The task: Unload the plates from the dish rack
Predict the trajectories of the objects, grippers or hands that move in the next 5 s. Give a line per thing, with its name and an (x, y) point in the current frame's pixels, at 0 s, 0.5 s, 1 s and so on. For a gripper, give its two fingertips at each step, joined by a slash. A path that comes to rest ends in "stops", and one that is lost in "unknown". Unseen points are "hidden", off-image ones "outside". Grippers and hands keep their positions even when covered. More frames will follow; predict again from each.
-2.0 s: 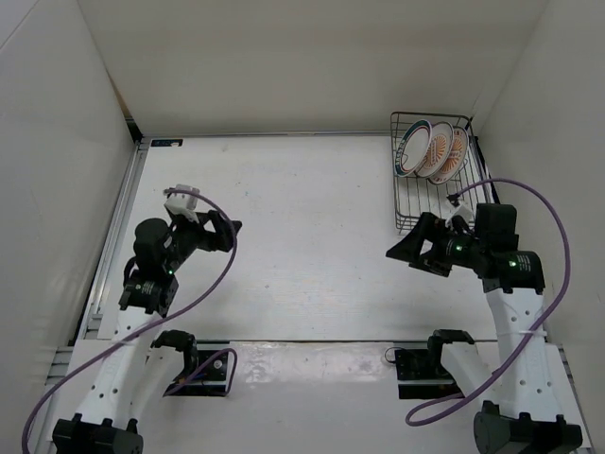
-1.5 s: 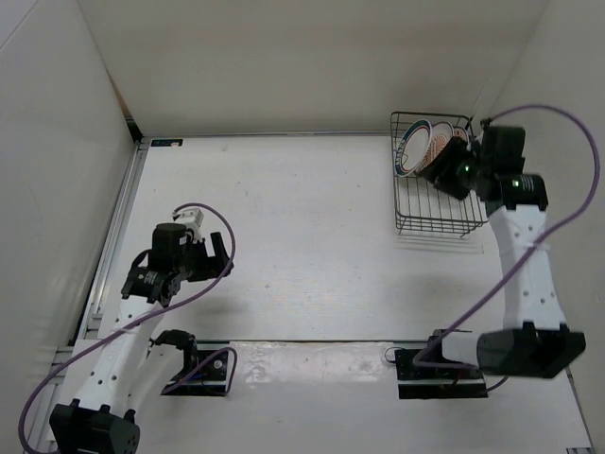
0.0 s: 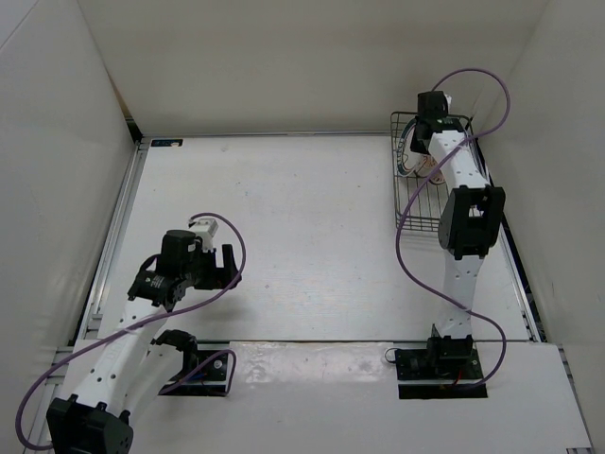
white plate with green and red rim: (413, 147) (413, 145) (349, 133) (289, 244) (262, 252) (251, 253) stops
white plate with orange sunburst: (433, 149) (433, 149) hidden (433, 149) (433, 149) (433, 149) (433, 149) (433, 149) (433, 149) (436, 144) (445, 118)
robot's left gripper: (211, 275)/(240, 276) (214, 279)/(242, 279) (209, 281)/(238, 279) (198, 290)/(229, 285) (199, 290)/(230, 285) (202, 287)/(232, 284) (206, 285)/(235, 283) stops
robot's right gripper: (423, 152)/(423, 152) (425, 148)/(425, 148) (366, 147)/(366, 147) (308, 254)/(308, 254) (272, 253)/(275, 254) (273, 251)/(295, 253) (407, 130)/(439, 139) (438, 140)/(459, 149) (438, 156)/(454, 163) (444, 161)/(444, 161) (465, 134)/(465, 134)

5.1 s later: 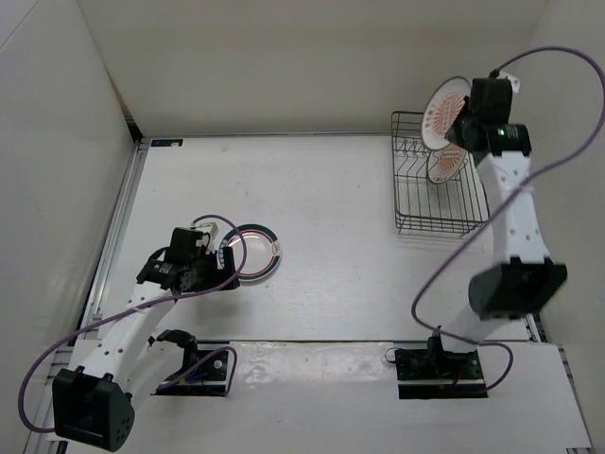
white plate with orange sunburst: (447, 113) (347, 230) (336, 276) stops
white plate with orange sunburst: (447, 155) (447, 155) (447, 155) (447, 155) (447, 155) (447, 155) (447, 154) (447, 150) (458, 141) (362, 176) (337, 265)
robot's right gripper: (456, 135)/(456, 135) (362, 262)/(362, 262) (351, 289)/(361, 294) (360, 262)/(380, 269) (441, 141)/(470, 157) (458, 154)/(484, 168) (443, 179)/(455, 184) (450, 179)/(450, 179) (469, 164)/(469, 164) (371, 217)/(371, 217) (350, 296)/(350, 296)

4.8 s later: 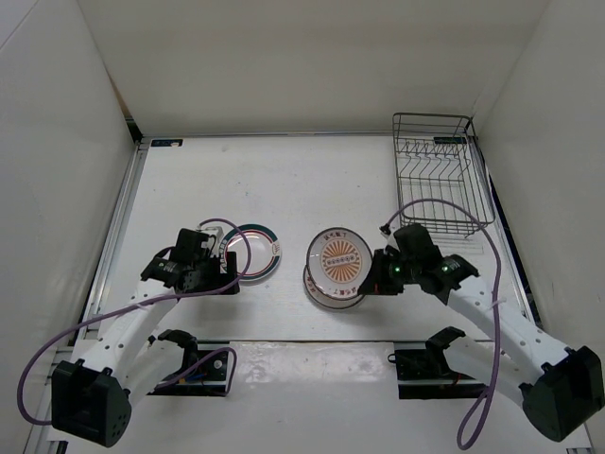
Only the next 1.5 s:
robot's right gripper: (359, 290)/(359, 290) (347, 295)/(347, 295) (346, 298)/(354, 302) (371, 255)/(397, 260)

